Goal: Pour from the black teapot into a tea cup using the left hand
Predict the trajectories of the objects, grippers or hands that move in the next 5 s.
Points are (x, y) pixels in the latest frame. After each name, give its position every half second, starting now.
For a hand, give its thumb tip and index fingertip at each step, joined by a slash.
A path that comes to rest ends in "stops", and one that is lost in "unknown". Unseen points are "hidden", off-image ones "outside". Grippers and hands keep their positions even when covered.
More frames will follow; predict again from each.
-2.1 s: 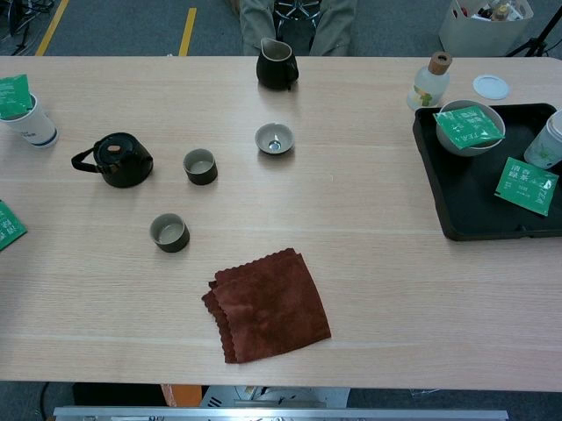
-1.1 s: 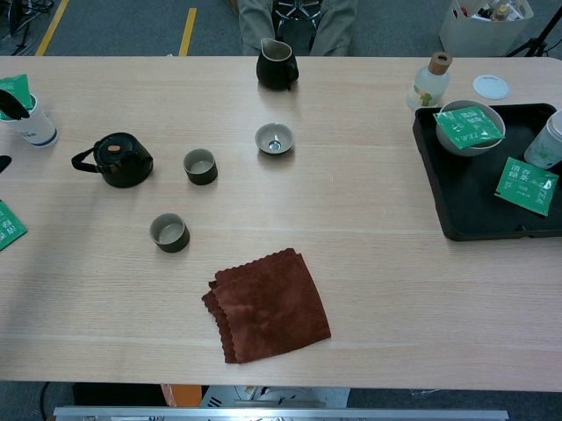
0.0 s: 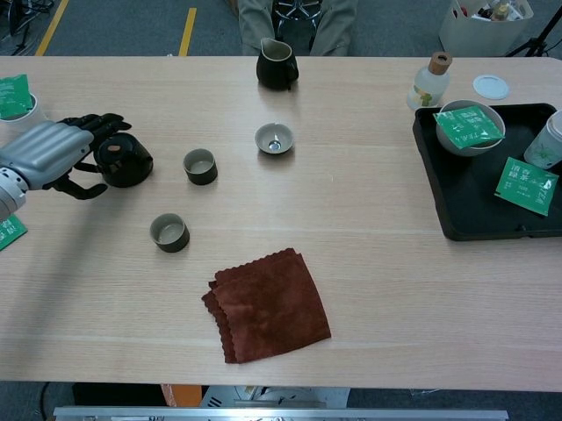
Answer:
left robot hand: (105, 187)/(130, 126) (95, 164)/(114, 104) (95, 129)/(110, 65) (112, 108)/(113, 73) (134, 91)/(115, 98) (155, 94)/(136, 99) (159, 102)/(138, 106) (158, 109)/(135, 113) (154, 114)/(131, 117) (147, 118)/(123, 121) (142, 121)/(117, 123)

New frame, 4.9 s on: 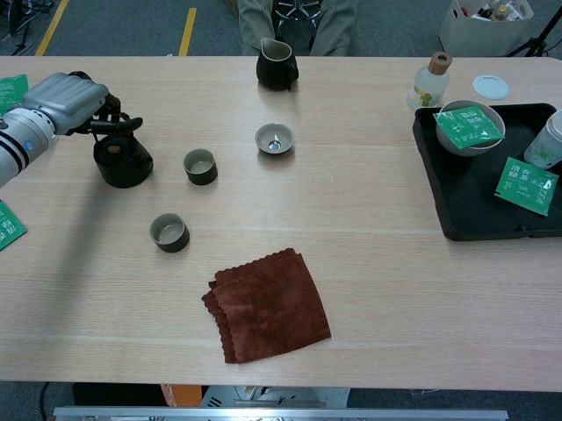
black teapot: (122, 156) (123, 160) (124, 162) (124, 163) (121, 166) (116, 170) (119, 161) (96, 147) (69, 132) (56, 120) (55, 130)
left robot hand: (140, 121)/(116, 123) (149, 123)/(121, 125) (160, 129)/(130, 130) (160, 131)/(130, 132) (157, 135)/(126, 136) (156, 137)/(122, 137) (151, 133)/(116, 132) (136, 111)/(97, 110) (109, 100)/(67, 95) (84, 79)/(51, 86) (76, 86)/(47, 92)

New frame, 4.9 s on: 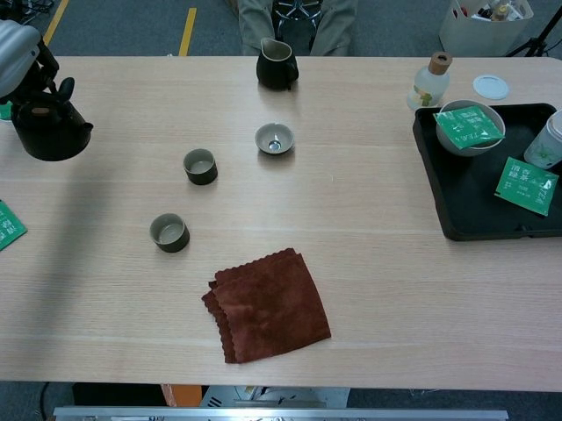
black teapot: (50, 125) (74, 148) (107, 177) (120, 189) (112, 188) (117, 179) (118, 182) (128, 189) (124, 181) (127, 176) (115, 170)
left robot hand: (70, 81)/(42, 88) (97, 106)/(68, 111) (136, 139)/(107, 142) (151, 162)/(123, 161) (146, 167)/(121, 166) (151, 173)/(128, 172) (152, 175)/(129, 175) (152, 168)/(128, 166) (148, 152)/(124, 152) (143, 146)/(121, 147) (126, 139)/(105, 141)

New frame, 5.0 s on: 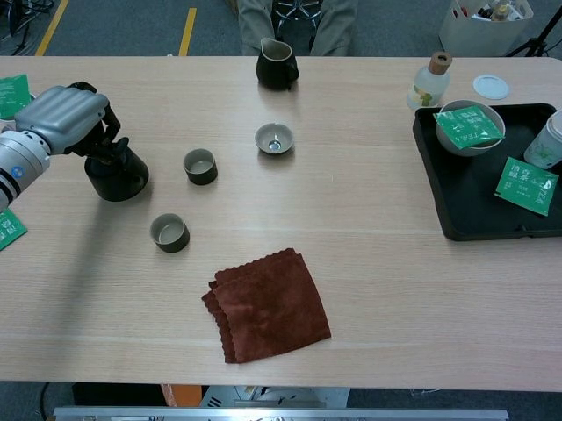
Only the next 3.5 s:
black teapot: (115, 170) (112, 172) (106, 172) stops
left robot hand: (126, 139)/(105, 141) (119, 140)/(100, 145) (118, 142)/(101, 147) (120, 137)/(106, 146) (127, 125)/(114, 135) (99, 103)/(86, 116) (44, 112)/(33, 118) outside

